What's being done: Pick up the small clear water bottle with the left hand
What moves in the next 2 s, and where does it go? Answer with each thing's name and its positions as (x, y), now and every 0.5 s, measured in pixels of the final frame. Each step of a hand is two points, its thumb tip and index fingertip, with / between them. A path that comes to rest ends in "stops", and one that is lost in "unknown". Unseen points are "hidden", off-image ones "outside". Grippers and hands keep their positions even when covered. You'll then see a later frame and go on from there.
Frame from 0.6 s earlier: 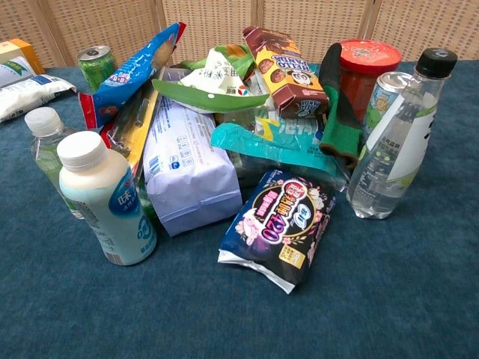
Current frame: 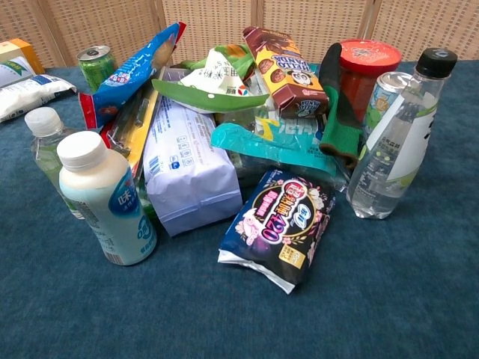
small clear water bottle with green label: (62, 165) (62, 165) (62, 165) (32, 117) (1, 16)
left robot hand: outside (49, 194)/(59, 98) (73, 197)/(86, 117) (58, 138)/(36, 76) outside

